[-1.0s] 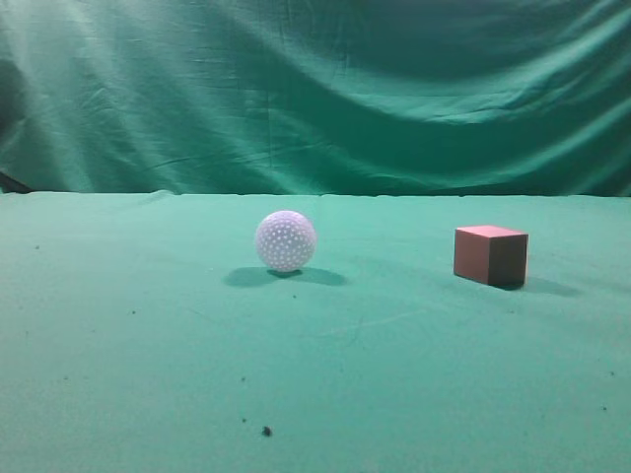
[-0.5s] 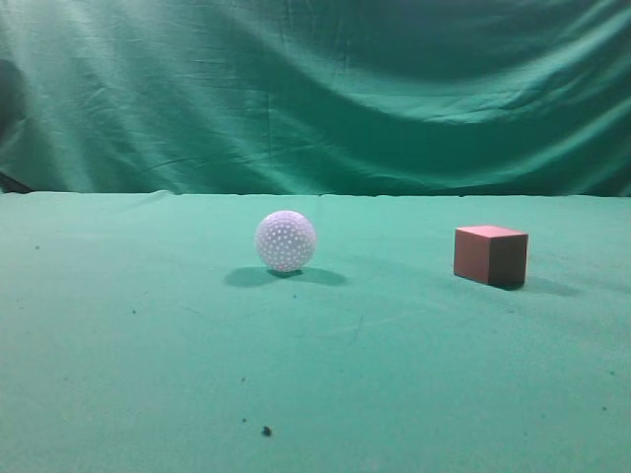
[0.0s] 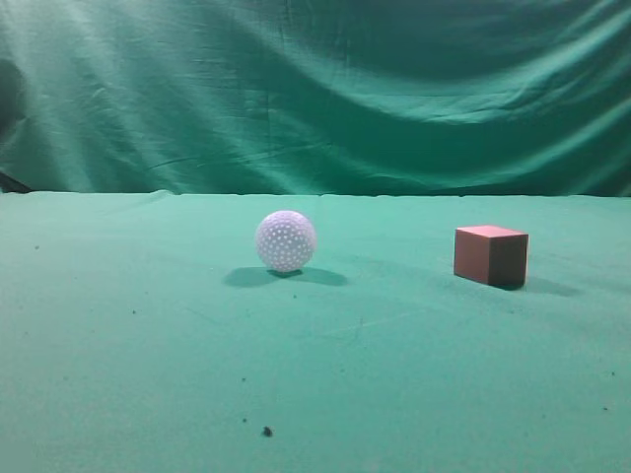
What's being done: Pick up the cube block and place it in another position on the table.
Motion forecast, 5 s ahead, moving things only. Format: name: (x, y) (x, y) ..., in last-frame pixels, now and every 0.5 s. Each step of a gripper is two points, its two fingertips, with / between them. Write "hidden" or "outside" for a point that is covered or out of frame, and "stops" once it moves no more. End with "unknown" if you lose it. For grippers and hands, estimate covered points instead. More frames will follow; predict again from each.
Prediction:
red cube block: (490, 255) (490, 255) (490, 255) (490, 255) (489, 244) (487, 196) (485, 148) (498, 167) (492, 212) stops
black robot gripper: outside outside outside outside outside outside (470, 135)/(516, 139) (486, 176)/(528, 175) (487, 186)/(517, 185) outside outside

